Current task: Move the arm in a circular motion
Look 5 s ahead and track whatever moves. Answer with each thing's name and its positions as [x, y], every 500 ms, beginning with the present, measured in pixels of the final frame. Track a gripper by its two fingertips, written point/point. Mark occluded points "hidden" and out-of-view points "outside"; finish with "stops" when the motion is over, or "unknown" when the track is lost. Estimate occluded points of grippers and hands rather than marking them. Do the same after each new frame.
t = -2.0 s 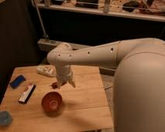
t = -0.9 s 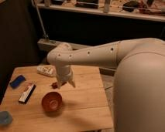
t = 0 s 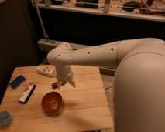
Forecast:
robot's right gripper: [59, 86]/[75, 85] [58, 89]/[75, 87] [65, 100]/[82, 98] [88, 93]/[105, 95] [99, 68]/[114, 73] [79, 56]/[94, 59] [52, 58]/[68, 57] [46, 83]/[63, 77] [56, 107]/[74, 98] [79, 105]/[97, 103] [104, 83]/[119, 88]

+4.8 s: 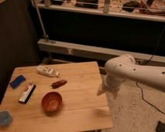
robot's right gripper: [97, 93]/[113, 96] [98, 70]/[113, 74] [73, 62]/[87, 63] [48, 71]/[63, 67] [48, 94]/[63, 85] [62, 111]/[79, 104] [92, 102]/[109, 103] [101, 74]/[116, 79] [79, 63]/[93, 65] [56, 67]/[71, 65] [52, 87]/[68, 80]

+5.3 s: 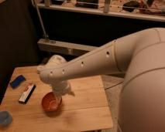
robot's right gripper: [57, 101]/[73, 93] [75, 107]/[91, 104] [99, 91]/[115, 94] [94, 71]/[109, 75] [75, 64]/[89, 65] [51, 69]/[66, 65] [44, 89]/[59, 81] [50, 112]/[66, 102] [71, 109]/[87, 104] [90, 95]/[106, 95] [91, 78]/[106, 79]

